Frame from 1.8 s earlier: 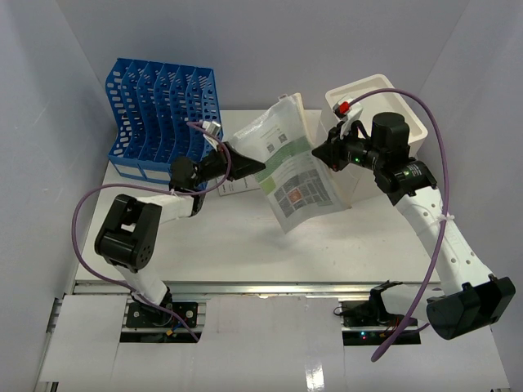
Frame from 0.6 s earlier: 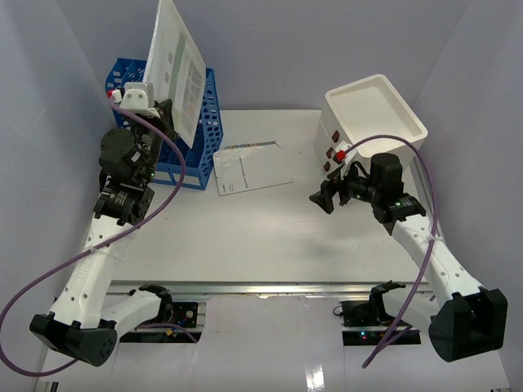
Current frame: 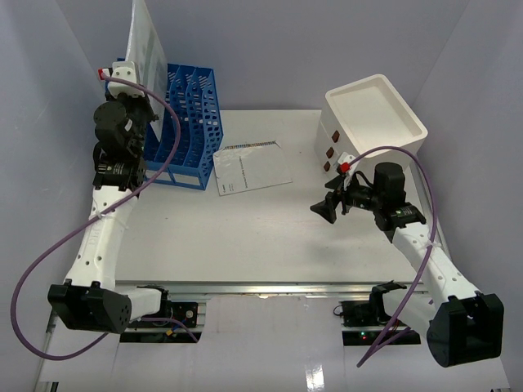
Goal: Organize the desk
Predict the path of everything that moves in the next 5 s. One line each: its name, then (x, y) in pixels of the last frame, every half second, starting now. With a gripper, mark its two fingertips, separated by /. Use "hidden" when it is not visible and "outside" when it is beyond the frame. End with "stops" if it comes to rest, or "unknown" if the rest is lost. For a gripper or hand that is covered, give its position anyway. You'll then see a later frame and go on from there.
clear document pouch with green printed sheet: (147, 66) (152, 72) (153, 86) (161, 106) (163, 111) stops
white spiral-bound booklet: (253, 168) (253, 168) (253, 168) (253, 168) (253, 168) (253, 168) (253, 169) (251, 179) (246, 203) (244, 208) (244, 208)
robot's left gripper: (143, 87)/(143, 87) (147, 91)/(147, 91) (151, 104)/(151, 104) (144, 118)/(168, 119) (161, 160)/(182, 158) (172, 209)/(187, 197) (177, 219)/(190, 204) (184, 227)/(194, 211) (198, 235)/(206, 219) (203, 243)/(216, 227) (203, 236)/(217, 223)
robot's right gripper: (310, 206)/(325, 185) (312, 205)/(326, 184) (312, 205)/(326, 184) (312, 206)/(326, 184) (300, 219)/(307, 196) (253, 147)/(262, 128) (248, 140)/(265, 132) (252, 155)/(262, 151) (262, 213)/(274, 202) (257, 205)/(271, 193) (259, 195)/(261, 194)

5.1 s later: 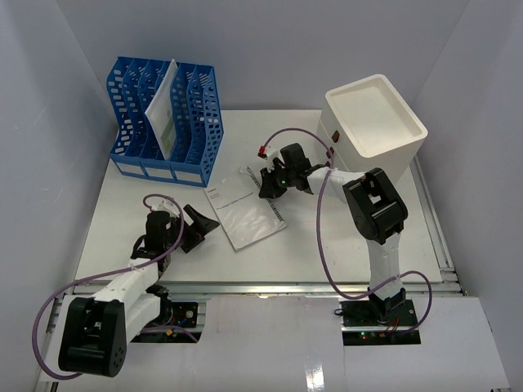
white spiral-bound booklet: (244, 208) (256, 212) (255, 215) (254, 213) (226, 165) (181, 102) (165, 85) (176, 86) (183, 94) (184, 107) (184, 121)
robot's left gripper: (204, 236)/(218, 223) (211, 237)/(223, 227) (225, 230)/(235, 223) (245, 210)/(246, 210) (217, 158)/(217, 158) (164, 90)/(165, 90) (160, 84)/(160, 84) (170, 70)/(170, 70) (184, 93)/(184, 93) (172, 112)/(196, 114) (165, 128)/(192, 132)
robot's right gripper: (261, 195)/(262, 194) (272, 192)/(273, 192) (269, 197)/(269, 197) (271, 206)/(272, 204) (298, 182)/(315, 163) (305, 193)/(319, 172) (306, 194)/(319, 172) (306, 194)/(319, 173) (308, 193)/(321, 173) (310, 193)/(323, 172) (335, 183)/(356, 168)

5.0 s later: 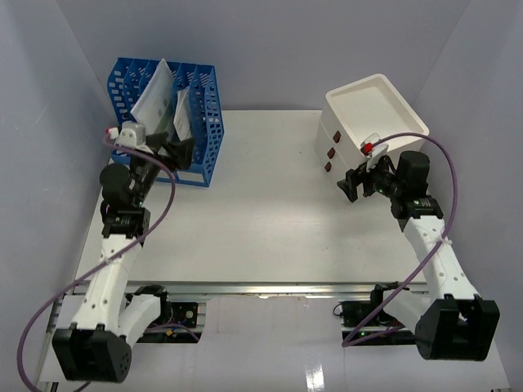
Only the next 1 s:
robot's left gripper: (168, 134)/(194, 139) (189, 195)/(210, 208) (191, 201)/(211, 214)
robot's right gripper: (337, 183)/(358, 167) (355, 192)/(383, 180) (357, 205)/(385, 197)

